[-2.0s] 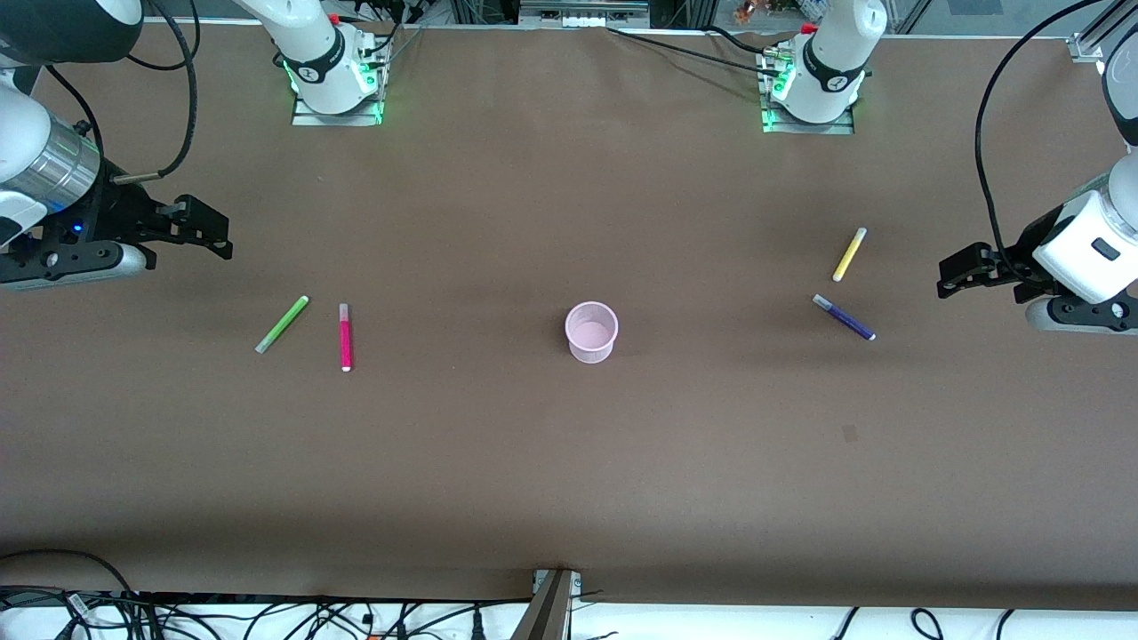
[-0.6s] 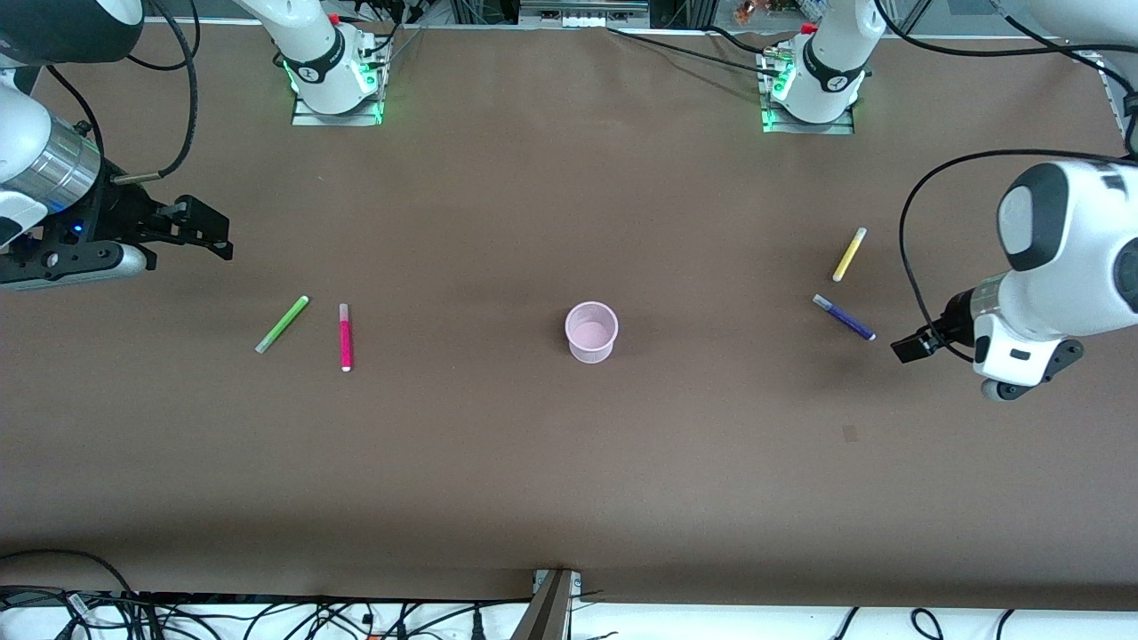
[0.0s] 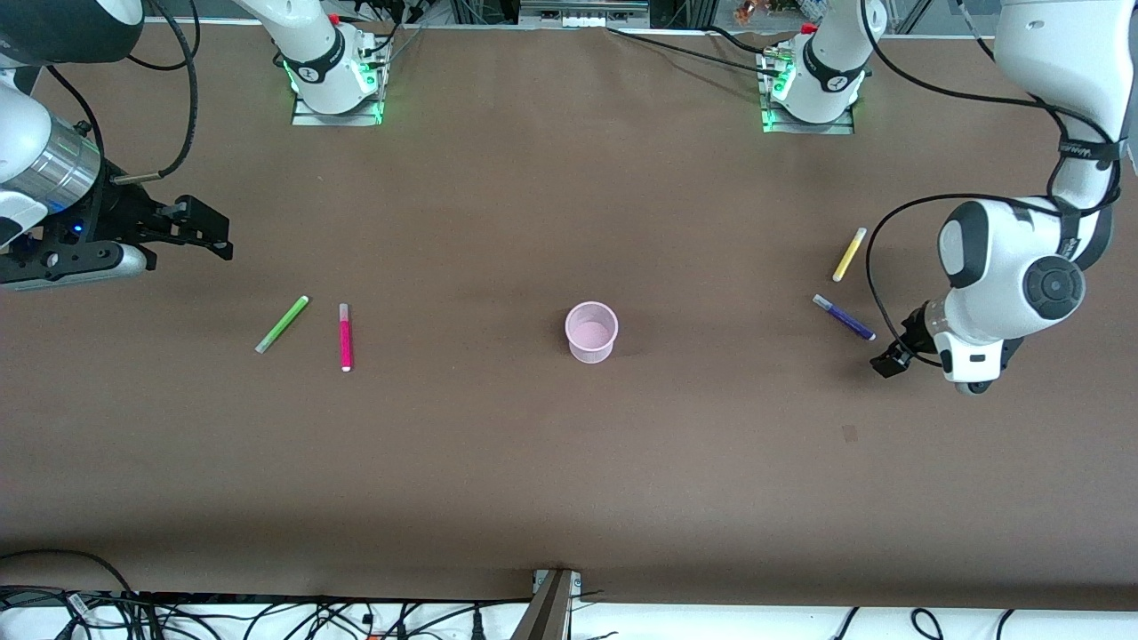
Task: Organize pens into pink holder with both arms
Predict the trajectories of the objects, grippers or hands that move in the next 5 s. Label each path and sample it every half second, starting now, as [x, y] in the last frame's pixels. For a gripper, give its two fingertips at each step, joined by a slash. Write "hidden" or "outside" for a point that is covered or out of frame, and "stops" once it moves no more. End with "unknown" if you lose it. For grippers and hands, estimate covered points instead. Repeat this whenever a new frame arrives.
purple pen: [845, 316] [845, 316] [845, 316] [845, 316] [845, 320] [847, 327] [850, 337] [817, 347] [735, 350] [656, 356] [624, 354]
robot's left gripper: [873, 364]/[902, 328] [860, 364]/[885, 331] [851, 355]/[875, 322] [850, 346]/[867, 323] [851, 342]/[863, 324] [854, 336]/[858, 330] [871, 358]/[876, 351] [838, 369]/[843, 361] [732, 364]/[738, 357] [643, 371]/[649, 365] [638, 372]/[646, 366]
robot's right gripper: [157, 264]/[227, 254] [157, 264]/[227, 254] [157, 264]/[227, 254] [156, 266]/[226, 257] [155, 269]/[225, 259] [154, 270]/[224, 261] [154, 270]/[224, 261] [155, 271]/[225, 261] [155, 271]/[226, 261] [187, 298]/[253, 289] [250, 342]/[307, 332]

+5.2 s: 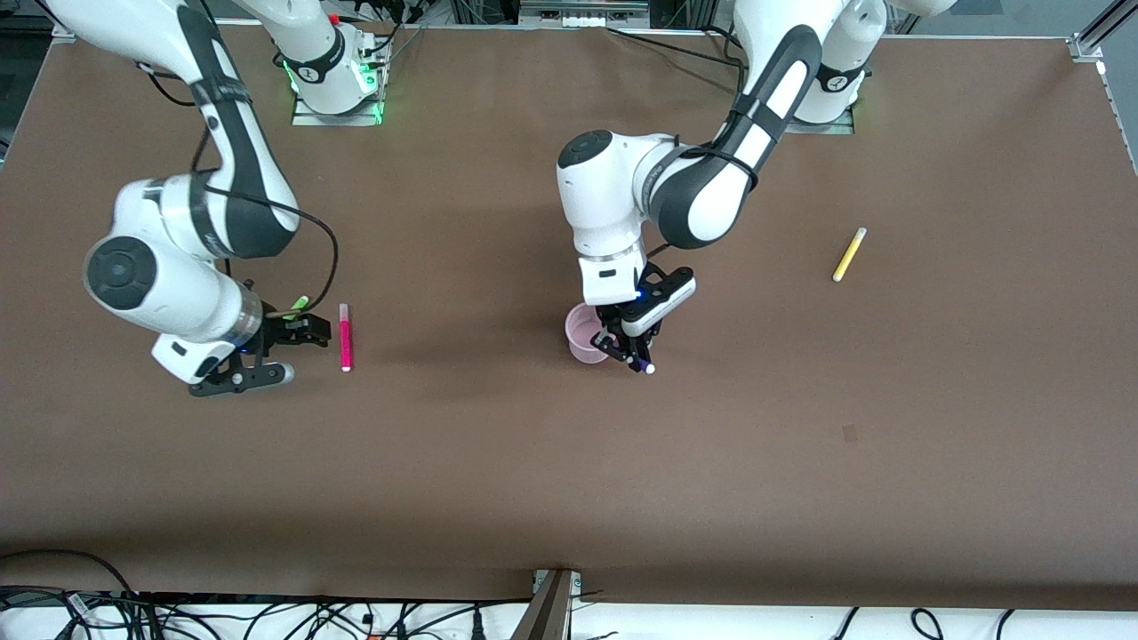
purple pen: [622, 350] [612, 334] [609, 333] [605, 335] [604, 336] stops
pink pen: [345, 336] [345, 336] [345, 336] [345, 336] [343, 337] [341, 339] [342, 341] [355, 342] [412, 337] [500, 327] [550, 337]
robot's left gripper: [633, 368]/[641, 361] [622, 342]/[629, 336] [621, 348]/[629, 342] [617, 351]/[625, 345] [614, 351]/[621, 345] [614, 354]/[626, 344] [606, 365]/[641, 337] [685, 406]/[730, 368] [783, 391]/[840, 361] [879, 364]/[946, 357] [940, 348]/[1008, 344]
robot's right gripper: [269, 352]/[323, 342] [304, 369]/[351, 361] [318, 360]/[354, 354] [331, 355]/[351, 351] [337, 354]/[345, 352] [337, 354]/[345, 352] [337, 356]/[346, 355] [340, 360]/[349, 358] [410, 350]/[419, 347] [506, 340]/[516, 334] [575, 344]/[584, 337]

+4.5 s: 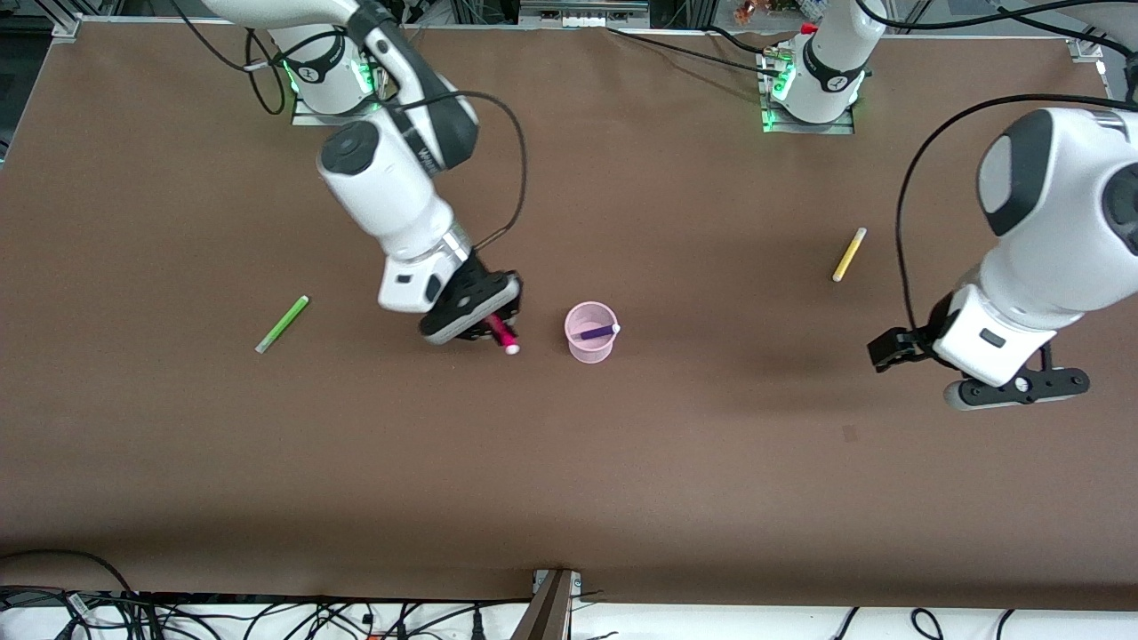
pink pen: [498, 327] [548, 337] [598, 346] [604, 344] [599, 340] [598, 336] stops
robot's left gripper: [877, 365]/[943, 357] [938, 349]/[1006, 345] [963, 328]/[1034, 324] [965, 308]/[1035, 309] [960, 308]/[1030, 309] [956, 308]/[1025, 311] [948, 311]/[1017, 314] [948, 311]/[1017, 314] [945, 310]/[1014, 314] [941, 310]/[1010, 314] [937, 305]/[1006, 310]
robot's right gripper: [501, 341]/[511, 335] [574, 342]/[583, 336] [614, 365]/[623, 360] [609, 360]/[618, 355] [601, 355]/[610, 350] [588, 354]/[609, 342] [545, 360]/[597, 337] [468, 349]/[528, 337] [324, 294]/[389, 283] [173, 224]/[242, 210] [148, 228]/[217, 213]

